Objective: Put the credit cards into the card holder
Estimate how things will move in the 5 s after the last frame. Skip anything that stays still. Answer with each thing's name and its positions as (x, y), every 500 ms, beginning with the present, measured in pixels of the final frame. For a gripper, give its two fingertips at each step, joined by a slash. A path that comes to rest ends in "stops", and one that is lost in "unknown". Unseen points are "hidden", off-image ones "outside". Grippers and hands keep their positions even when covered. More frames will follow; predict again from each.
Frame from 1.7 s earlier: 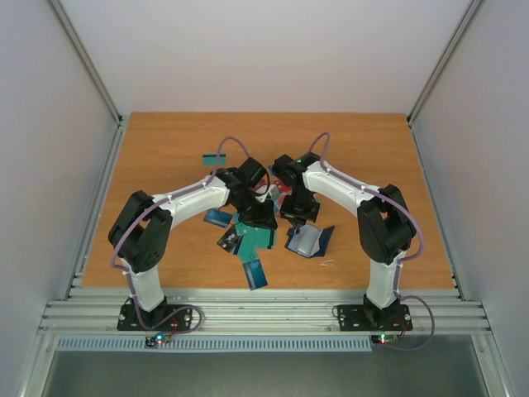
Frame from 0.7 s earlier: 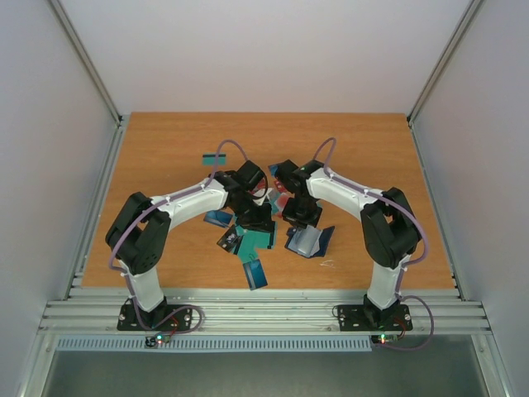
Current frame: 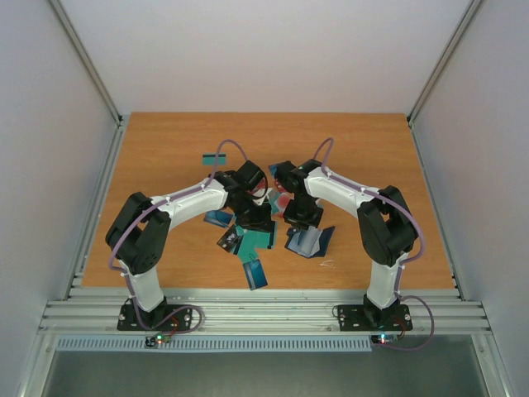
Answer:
dark blue card holder with clear sleeves: (310, 241) (315, 245) (318, 247) (317, 248) (317, 248) (317, 249) (317, 251) (313, 249) (309, 246) stops
blue credit card: (302, 231) hidden hidden hidden (323, 257) (323, 257) (323, 257) (320, 255) (317, 254) stops
robot's left gripper: (270, 230)/(273, 230) (273, 230)/(276, 230) (297, 235)/(299, 235) (301, 237)/(304, 237) (301, 237)/(303, 237) (301, 243)/(303, 243) (298, 242)/(299, 243) (294, 240)/(295, 240) (291, 236)/(292, 237) stops
robot's right gripper: (302, 231)/(302, 231) (313, 235)/(314, 236) (318, 244)/(318, 244) (325, 251)/(326, 252) (322, 247)/(323, 248) (325, 249)/(325, 249) (325, 253)/(325, 253) (320, 254)/(320, 254) (317, 256)/(317, 256) (314, 253)/(315, 253) (315, 252)/(315, 252)

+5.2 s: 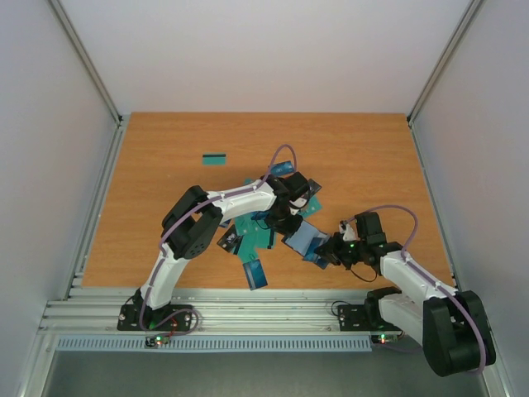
blue credit card: (315, 251) (315, 249) (315, 246) (315, 245) (315, 243) (315, 240) (315, 238) (313, 237) stops
robot's right gripper: (315, 251)/(316, 251) (315, 246)/(315, 246) (315, 247)/(315, 247) (314, 245)/(314, 246) (314, 240)/(314, 241) (316, 243)/(317, 243) (315, 239)/(315, 239) stops

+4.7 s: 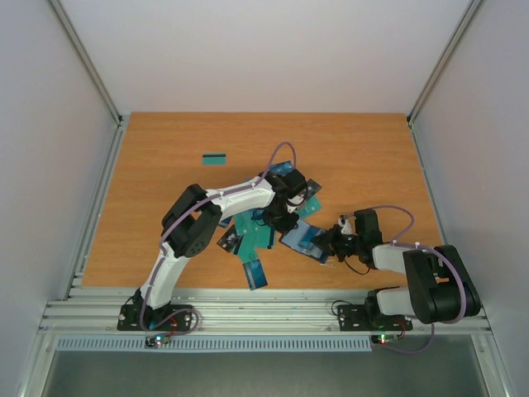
blue credit card: (310, 238) (309, 240) (306, 239) (303, 236) (305, 238) (304, 239) (302, 238) stops
robot's right gripper: (312, 240)/(312, 240) (311, 241)/(311, 242) (308, 241)/(308, 241) (305, 238)/(305, 238) (309, 240)/(313, 245) (306, 243)/(311, 247) (300, 242)/(306, 245) (298, 242)/(305, 246) (294, 243)/(307, 248) (295, 241)/(310, 246) (294, 238)/(309, 243)

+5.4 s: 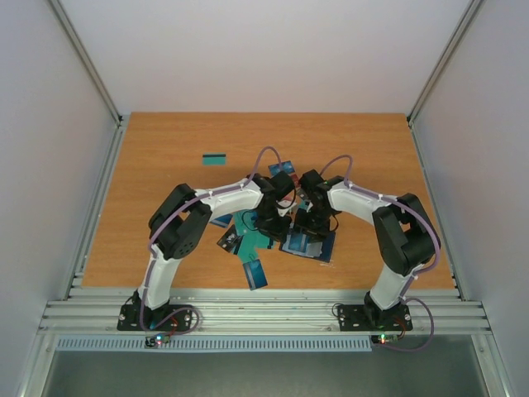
robot's left gripper: (280, 240)/(284, 242) (281, 242)/(284, 243) (277, 235)/(284, 237) (263, 239)/(271, 242) (284, 248)/(292, 250) (295, 241)/(301, 242) (289, 229)/(295, 231) (288, 228)/(294, 229) (289, 232)/(298, 233) (288, 237)/(297, 237) (289, 237)/(298, 238)
robot's right gripper: (293, 237)/(307, 241) (291, 237)/(304, 240) (290, 230)/(308, 234) (294, 232)/(309, 237) (295, 233)/(304, 237) (304, 237)/(308, 238) (307, 243)/(309, 243) stops

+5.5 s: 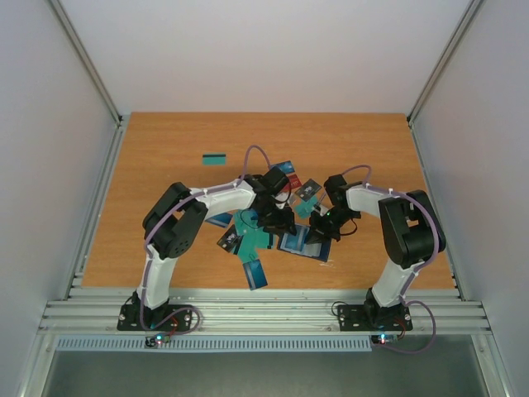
robot's left gripper: (284, 234)/(295, 234) (286, 235)/(297, 235) (287, 239)/(298, 239) (289, 237)/(299, 237) (293, 233)/(302, 234) (301, 235)/(303, 235) (303, 230)/(304, 230) (310, 229)/(312, 230) (322, 236)/(336, 242) (279, 239)/(299, 246) (230, 257)/(250, 261)
robot's right gripper: (305, 242)/(307, 243) (305, 242)/(306, 243) (305, 242)/(306, 243) (305, 242)/(306, 243) (304, 243)/(305, 243) (304, 242)/(306, 243) (316, 238)/(320, 240) (338, 237)/(344, 241) (349, 233)/(356, 237) (333, 226)/(343, 234) (279, 260)/(292, 263)

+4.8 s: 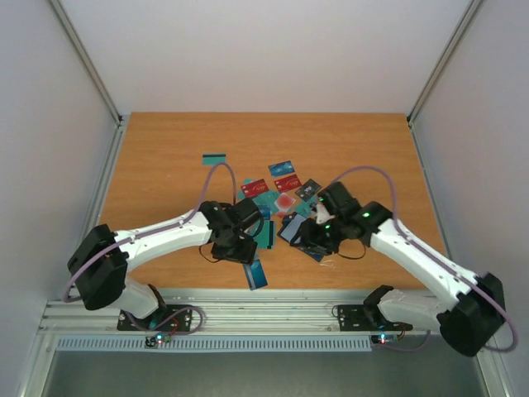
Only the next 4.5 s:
blue credit card: (255, 275) (255, 275) (255, 275) (261, 275) (266, 275) (266, 275) (266, 275) (268, 276) stops
robot's left gripper: (232, 257)/(252, 261) (235, 258)/(253, 262) (239, 259)/(254, 262) (250, 267)/(263, 272) (257, 272)/(270, 278) (261, 255)/(275, 262) (255, 266)/(269, 272) (264, 271)/(277, 276) stops
robot's right gripper: (291, 245)/(303, 249) (278, 279)/(292, 281) (281, 279)/(295, 283) (277, 290)/(292, 293) (279, 293)/(294, 298) (281, 291)/(296, 296) (272, 290)/(287, 296) (267, 289)/(281, 295) (267, 289)/(276, 294) (267, 291)/(270, 293)

